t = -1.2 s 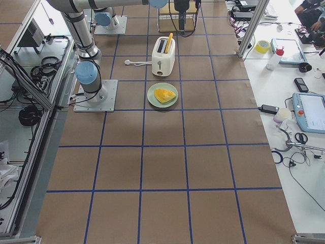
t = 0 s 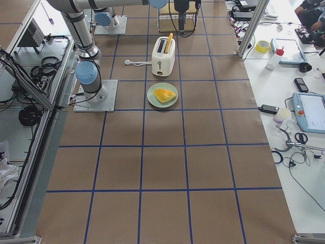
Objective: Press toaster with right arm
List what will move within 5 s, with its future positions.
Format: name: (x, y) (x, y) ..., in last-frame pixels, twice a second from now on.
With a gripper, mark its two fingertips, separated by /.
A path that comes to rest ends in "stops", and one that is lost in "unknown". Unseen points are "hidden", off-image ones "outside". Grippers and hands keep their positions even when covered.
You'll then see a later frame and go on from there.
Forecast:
black robot gripper: (182, 34)/(182, 33) (179, 34)/(179, 33) (175, 38)/(176, 37) (168, 49)/(169, 48) (163, 55)/(164, 55) (159, 59)/(160, 59) (159, 61)/(160, 61) (159, 63)/(160, 63) (159, 64)/(160, 64) (159, 66)/(160, 66) (159, 68)/(160, 68)

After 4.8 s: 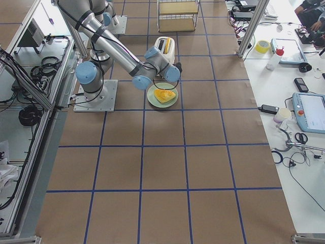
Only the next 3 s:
black robot gripper: (159, 67)/(160, 67) (159, 68)/(160, 68) (163, 64)/(164, 63) (167, 58)/(168, 57) (172, 52)/(173, 51) (175, 44)/(176, 43) (178, 35)/(179, 34)

